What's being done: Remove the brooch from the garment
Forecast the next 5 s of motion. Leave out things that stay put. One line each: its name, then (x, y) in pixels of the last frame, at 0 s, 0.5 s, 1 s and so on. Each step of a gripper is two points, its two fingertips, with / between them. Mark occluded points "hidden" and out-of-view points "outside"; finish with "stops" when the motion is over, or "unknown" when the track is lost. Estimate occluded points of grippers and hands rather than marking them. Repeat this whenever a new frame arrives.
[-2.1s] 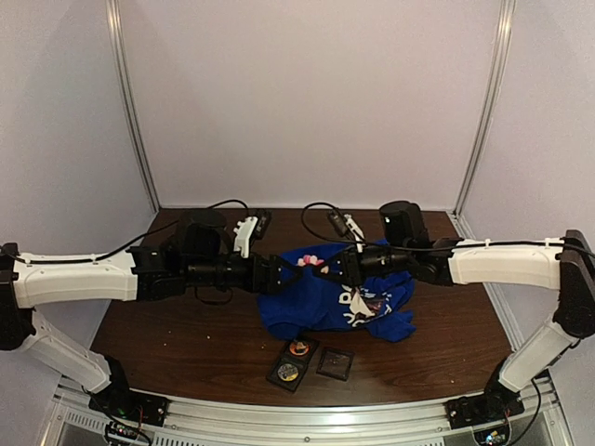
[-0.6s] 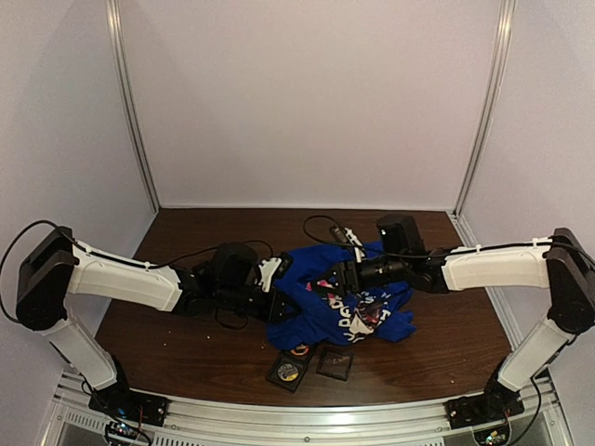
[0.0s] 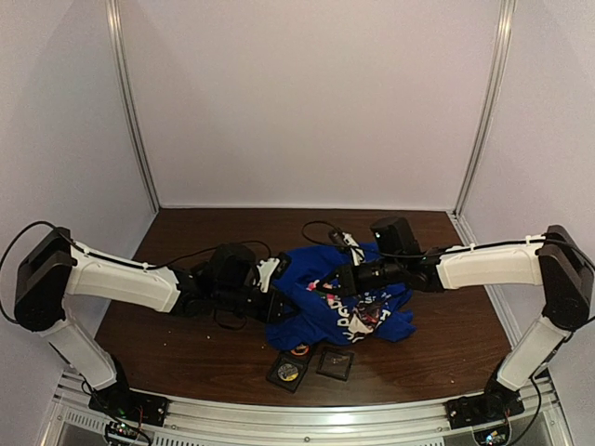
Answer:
pink flower brooch: (324, 289) (320, 288) (322, 294) (322, 296) (322, 297) (324, 300) (325, 299) (325, 299) (325, 299) (330, 300) (336, 301)
small metal pin clasp: hidden hidden hidden hidden hidden hidden hidden hidden (320, 317) (325, 320) (332, 320)
left gripper: (299, 310)/(298, 313) (295, 313)/(294, 316) (297, 299)/(294, 305) (307, 295)/(303, 304) (314, 294)/(311, 301) (314, 297)/(313, 300) (314, 297)/(313, 300) (315, 296)/(314, 299) (315, 296)/(314, 299) (305, 302)/(304, 305) (302, 305)/(301, 308)
right gripper: (315, 285)/(317, 289) (317, 277)/(319, 280) (320, 283)/(322, 286) (320, 284)/(322, 287) (320, 284)/(322, 287) (322, 288)/(325, 292) (322, 302)/(328, 304) (320, 300)/(325, 303) (320, 299)/(323, 302) (325, 301)/(327, 304) (332, 302)/(334, 305)

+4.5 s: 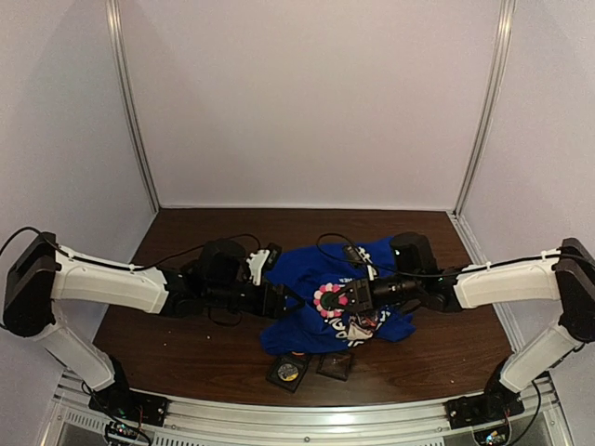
pink flower brooch: (330, 300) (336, 301) (342, 302) (348, 301) (354, 297) (355, 292) (349, 289) (334, 301) (319, 302) (313, 300) (309, 298)
blue printed T-shirt: (337, 296) (337, 296) (337, 296) (336, 294) (324, 284) (300, 273) (287, 272) stops
small metal pin clasp: (325, 320) (332, 320) (338, 321) (344, 321) (348, 317) (347, 312) (340, 310) (327, 323) (314, 323) (310, 325) (306, 327)
black case with orange badge: (299, 348) (299, 348) (299, 348) (299, 348) (299, 348) (295, 347) (284, 343) stops
left gripper: (305, 302)/(304, 305) (302, 305)/(301, 308) (298, 309)/(297, 311) (296, 297)/(295, 300) (274, 255)/(273, 257) (230, 213)/(230, 218) (205, 230)/(206, 240) (254, 268)/(250, 276) (291, 310)/(281, 312) (299, 311)/(291, 313) (305, 308)/(298, 311)
right gripper: (325, 301)/(327, 304) (332, 302)/(334, 305) (338, 303)/(340, 305) (345, 302)/(347, 305) (351, 298)/(353, 301) (351, 294)/(353, 296) (346, 291)/(348, 294) (331, 303)/(333, 305) (316, 304)/(318, 306) (311, 302)/(312, 304) (306, 300)/(308, 301)

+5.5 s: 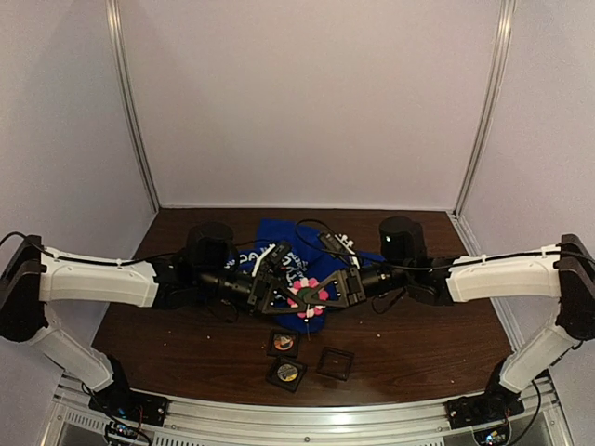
pink flower brooch: (308, 297) (301, 295) (295, 291) (283, 292) (271, 293) (259, 294) (259, 295) (259, 295) (272, 291) (284, 292) (279, 301)
small metal pin clasp: (308, 325) (306, 317) (310, 360) (311, 361) (311, 361) (311, 361) (311, 362) (311, 362) (314, 345) (318, 323) (315, 305)
left gripper: (306, 308)/(301, 309) (303, 303)/(300, 306) (293, 297)/(291, 300) (281, 298)/(279, 301) (268, 299)/(266, 301) (255, 299)/(253, 302) (255, 300)/(253, 302) (256, 300)/(254, 303) (268, 297)/(267, 300) (280, 297)/(278, 300) (279, 297)/(273, 305)
right gripper: (304, 298)/(307, 301) (292, 290)/(299, 294) (295, 274)/(303, 280) (300, 301)/(307, 307) (305, 329)/(312, 336) (310, 357)/(316, 364) (311, 359)/(315, 364) (311, 360)/(314, 364) (313, 341)/(315, 343) (317, 317)/(319, 318) (314, 299)/(316, 301)

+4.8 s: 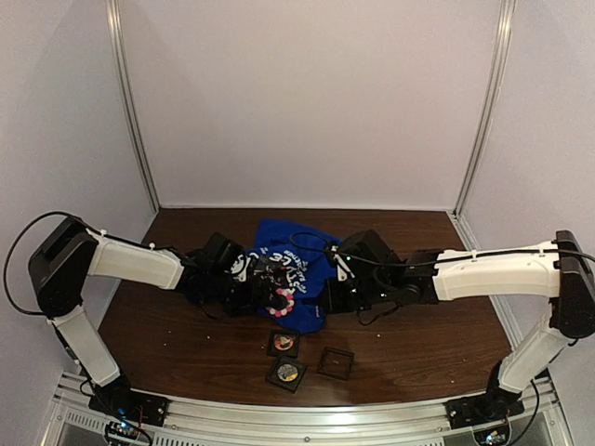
small metal pin clasp: (317, 311) (310, 291) (307, 285) (305, 286) (303, 288) (302, 291) (297, 312) (293, 331) (290, 336) stops
left gripper: (277, 302)/(271, 308) (285, 287)/(275, 298) (293, 286)/(283, 295) (301, 291)/(293, 296) (305, 294)/(299, 297) (305, 297)/(303, 299) (297, 318)/(295, 320) (289, 337)/(287, 339) stops
right gripper: (316, 304)/(318, 306) (310, 287)/(311, 290) (306, 282)/(307, 285) (304, 282)/(305, 285) (302, 283)/(305, 289) (301, 283)/(306, 295) (303, 306)/(308, 312) (303, 326)/(308, 326) (291, 331)/(296, 331) (289, 331)/(292, 332) (289, 330)/(291, 332)

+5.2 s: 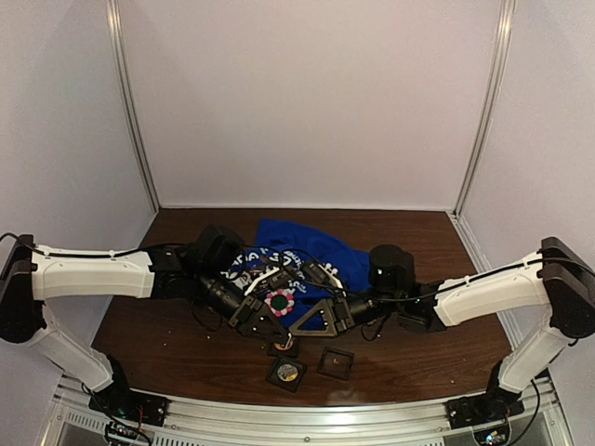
pink flower brooch: (279, 302) (279, 302) (279, 302) (279, 302) (280, 304) (283, 306) (286, 289) (290, 284) (293, 289) (296, 291) (297, 291)
small metal pin clasp: (288, 338) (290, 337) (296, 326) (303, 319) (303, 318) (302, 318) (307, 302) (309, 295) stops
left gripper: (288, 337)/(284, 342) (290, 328)/(278, 337) (289, 301)/(276, 308) (283, 282)/(267, 296) (279, 290)/(269, 300) (275, 301)/(272, 304) (277, 285)/(276, 288) (280, 281)/(279, 284) (283, 284)/(282, 287) (287, 286)/(286, 289) (288, 286)/(287, 289)
right gripper: (289, 330)/(291, 332) (294, 328)/(296, 330) (300, 316)/(301, 319) (308, 309)/(309, 312) (308, 309)/(309, 312) (308, 309)/(309, 311) (313, 295)/(314, 297) (314, 288)/(315, 290) (314, 284)/(315, 287) stops

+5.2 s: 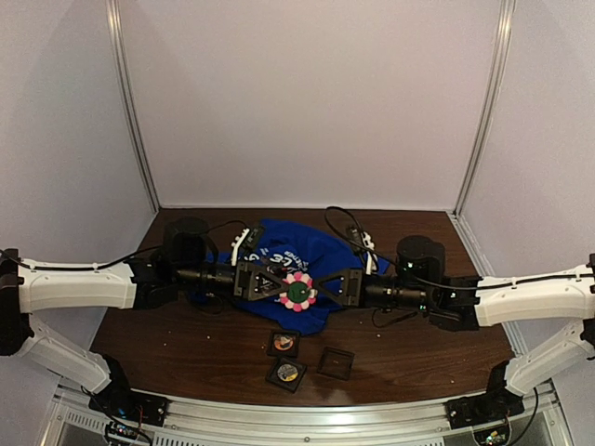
pink flower brooch: (297, 291) (296, 290) (297, 290) (298, 289) (296, 288) (296, 287) (299, 283) (301, 279) stops
small metal pin clasp: (307, 291) (305, 291) (303, 290) (302, 289) (302, 291) (303, 291) (305, 289) (305, 284) (305, 282) (301, 282) (298, 282)
left gripper: (288, 286)/(287, 289) (289, 286)/(289, 289) (290, 285)/(289, 287) (290, 283)/(289, 286) (290, 282)/(289, 285) (289, 281)/(288, 284) (290, 278)/(289, 280) stops

